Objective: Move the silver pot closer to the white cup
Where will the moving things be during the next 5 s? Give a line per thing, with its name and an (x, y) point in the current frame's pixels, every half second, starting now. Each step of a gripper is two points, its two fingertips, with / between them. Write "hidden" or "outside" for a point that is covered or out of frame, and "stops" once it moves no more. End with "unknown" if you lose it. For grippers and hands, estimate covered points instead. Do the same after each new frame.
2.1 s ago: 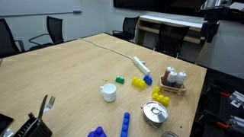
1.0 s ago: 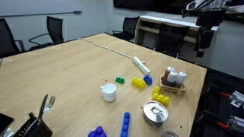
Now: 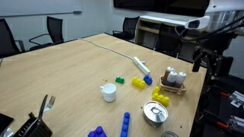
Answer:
gripper: (194, 70)/(208, 81) (188, 85)/(202, 100) (185, 87)/(202, 104) (175, 106)/(192, 127) (172, 116)/outside (173, 118)/outside (167, 126)/outside (158, 130)/outside (154, 126)/outside (155, 124)/outside (156, 123)/outside

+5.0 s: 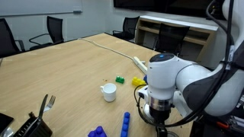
silver pot with lid: (155, 114) (155, 114) (155, 113) (154, 113) (154, 112) (157, 109) (157, 103) (153, 96) (147, 92) (141, 93) (136, 95)
gripper: (156, 123)/outside (155, 124)/outside (154, 124)/outside (153, 126)/(154, 132) (153, 126)/(153, 128) (157, 122)/(157, 123) (158, 117)/(159, 118) (157, 109)/(158, 110) (154, 102)/(154, 103) (149, 102)/(150, 103) (146, 104)/(147, 104)

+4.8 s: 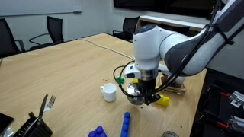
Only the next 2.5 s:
silver pot with lid: (137, 94) (134, 97) (134, 98) (134, 97) (135, 96) (133, 95)
gripper: (147, 103)/(148, 103) (145, 104)/(146, 104) (146, 102)/(147, 103) (146, 99)/(148, 99) (147, 97)/(148, 98) (144, 96)/(151, 98)

